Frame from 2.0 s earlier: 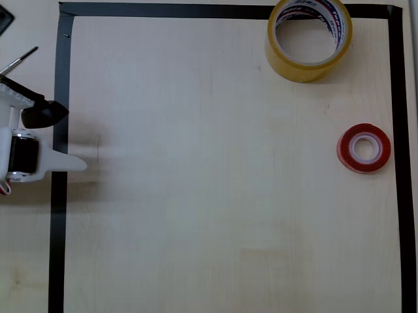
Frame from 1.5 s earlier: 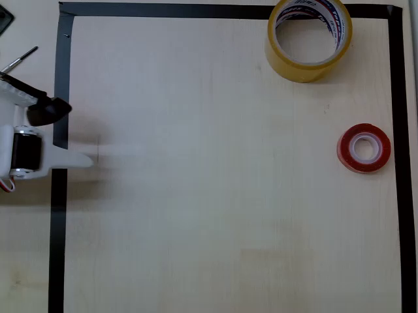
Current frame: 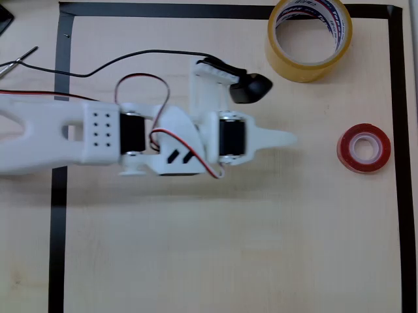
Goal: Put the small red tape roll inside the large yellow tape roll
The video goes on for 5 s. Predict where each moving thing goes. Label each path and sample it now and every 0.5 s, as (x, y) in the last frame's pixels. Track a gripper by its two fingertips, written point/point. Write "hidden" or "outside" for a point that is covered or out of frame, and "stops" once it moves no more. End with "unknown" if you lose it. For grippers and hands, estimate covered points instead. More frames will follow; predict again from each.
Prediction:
gripper: (295, 139)/(295, 139) (332, 139)/(332, 139) (336, 155)/(336, 155) (367, 137)/(367, 137) (356, 143)/(356, 143) (342, 131)/(342, 131) (332, 135)/(332, 135) (326, 136)/(326, 136) (349, 141)/(349, 141) (340, 152)/(340, 152) (339, 159)/(339, 159)

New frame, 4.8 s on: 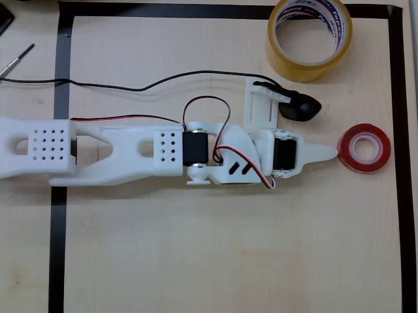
small red tape roll: (364, 149) (364, 149) (364, 149) (364, 149) (364, 149) (364, 149) (362, 148) (350, 149) (332, 154) (306, 159) (292, 169)
gripper: (339, 153)/(339, 153) (356, 153)/(356, 153) (352, 142)/(352, 142) (336, 147)/(336, 147) (322, 149)/(322, 149) (351, 150)/(351, 150) (346, 149)/(346, 149) (339, 149)/(339, 149) (314, 157)/(314, 157) (269, 178)/(269, 178) (243, 198)/(243, 198)

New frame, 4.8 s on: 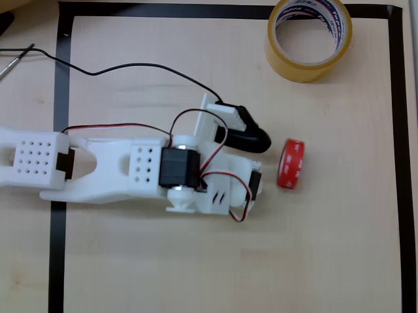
small red tape roll: (291, 164) (294, 175) (295, 180) (294, 178) (294, 177) (289, 149) (284, 114) (268, 50) (280, 23) (289, 26) (289, 27)
gripper: (253, 186)/(253, 186) (238, 201)/(252, 202) (256, 200)/(323, 191) (269, 164)/(326, 146) (272, 170)/(319, 156) (278, 174)/(288, 172) (267, 144)/(277, 140) (256, 37)/(265, 28) (269, 7)/outside (278, 15)/(285, 5) (276, 24)/(285, 13)

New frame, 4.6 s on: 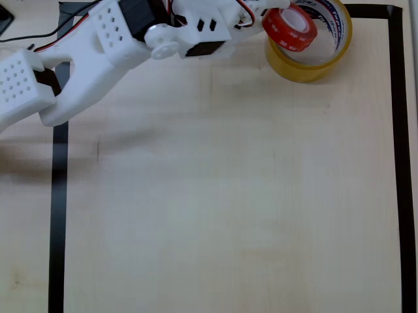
small red tape roll: (290, 27) (288, 27) (287, 27) (287, 28) (293, 33) (300, 38) (311, 35) (301, 45) stops
gripper: (279, 18)/(286, 9) (276, 24)/(287, 11) (276, 25)/outside (274, 23)/outside (281, 25)/(288, 15) (286, 31)/(303, 3) outside (254, 27)/(256, 25) (232, 158)/(233, 158) (165, 133)/(165, 133) (113, 152)/(113, 152)

